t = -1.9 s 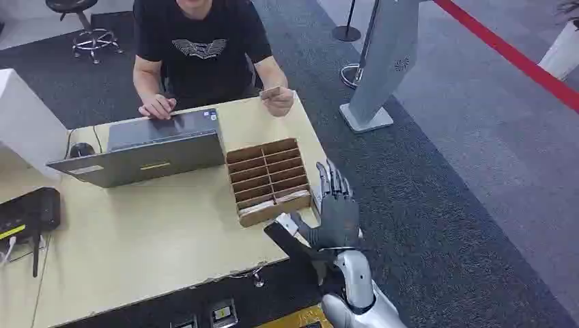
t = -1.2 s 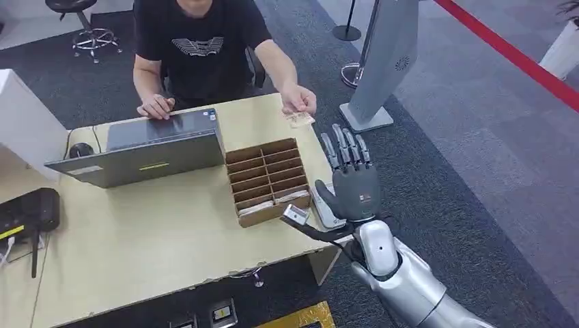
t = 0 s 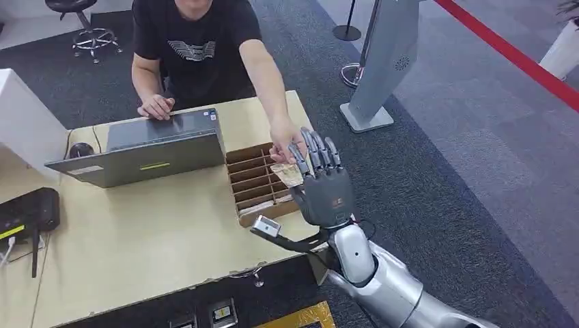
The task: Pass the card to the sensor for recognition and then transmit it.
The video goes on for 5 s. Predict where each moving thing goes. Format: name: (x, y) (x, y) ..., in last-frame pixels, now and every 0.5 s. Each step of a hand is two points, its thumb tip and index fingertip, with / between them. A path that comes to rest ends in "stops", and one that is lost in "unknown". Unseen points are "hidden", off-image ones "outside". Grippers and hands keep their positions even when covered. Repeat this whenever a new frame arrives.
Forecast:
beige printed card: (288, 174) (307, 166) (305, 176) (312, 188) (322, 194) (332, 194) (342, 192) (343, 191) (342, 192) (342, 190) (335, 177)
human hand on the right: (291, 162)/(280, 162) (299, 148)/(289, 152) (259, 113)/(257, 122) (239, 103)/(238, 114) (234, 108)/(232, 119) (233, 109)/(231, 121) (233, 109)/(231, 121) (233, 109)/(231, 121) (233, 109)/(231, 121) (232, 108)/(230, 120) (238, 103)/(238, 115)
robot hand: (293, 188)/(292, 146) (298, 167)/(304, 151) (297, 176)/(303, 153) (305, 186)/(311, 161) (317, 196)/(324, 172) (330, 197)/(338, 173) (341, 189)/(351, 163) (342, 187)/(352, 161) (343, 187)/(353, 164) (342, 184)/(354, 161) (338, 168)/(346, 148)

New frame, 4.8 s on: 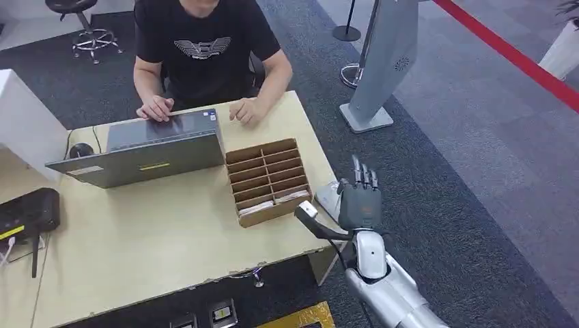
beige printed card: (341, 188) (326, 159) (308, 141) (276, 134) (248, 140) (236, 144) (238, 134) (245, 118) (241, 117) stops
human hand on the right: (232, 108)/(230, 119) (248, 95)/(250, 108) (252, 92)/(261, 109) (240, 90)/(248, 103) (227, 104)/(233, 117) (221, 119)/(229, 134) (230, 117)/(237, 130) (247, 112)/(253, 119) (246, 113)/(250, 122) (240, 111)/(250, 121) (240, 113)/(249, 121)
robot hand: (342, 180)/(354, 157) (331, 151)/(336, 136) (315, 136)/(310, 127) (283, 132)/(274, 122) (253, 136)/(245, 127) (242, 141)/(234, 132) (233, 162)/(227, 136) (220, 198)/(217, 144) (242, 212)/(238, 154) (259, 223)/(247, 167) (263, 232)/(246, 181)

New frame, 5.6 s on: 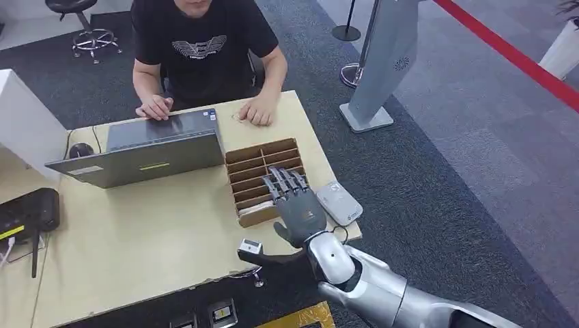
cardboard divider box: (268, 181) (268, 181) (268, 181) (268, 181) (268, 181) (268, 181) (268, 181) (268, 181) (269, 197) stops
small pale card: hidden hidden hidden (291, 196) (291, 196) (291, 196) (291, 196) (290, 198) (293, 204) (293, 195) (293, 182)
robot hand: (275, 224)/(264, 178) (284, 221)/(275, 175) (293, 218)/(286, 173) (301, 216)/(297, 171) (298, 214)/(296, 175) (295, 213)/(294, 180) (291, 211)/(293, 184) (292, 205)/(291, 191) (292, 205)/(292, 191) (294, 195)/(294, 180) (296, 182)/(296, 167)

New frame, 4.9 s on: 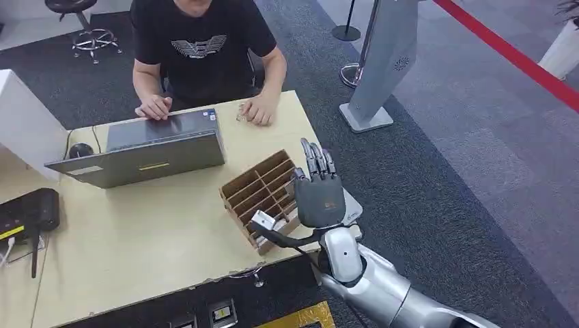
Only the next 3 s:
small pale card: (292, 188) (293, 159) (280, 119) (283, 117) (285, 115) (275, 113) (256, 111)
human hand on the right: (242, 112)/(249, 121) (245, 107)/(252, 117) (250, 92)/(271, 121) (262, 95)/(277, 119) (275, 97)/(283, 117) (272, 101)/(274, 116) (259, 107)/(257, 115)
robot hand: (295, 188)/(296, 171) (299, 157)/(294, 146) (298, 113)/(287, 109) (297, 111)/(290, 103) (297, 108)/(293, 98) (309, 123)/(319, 96) (329, 149)/(361, 95)

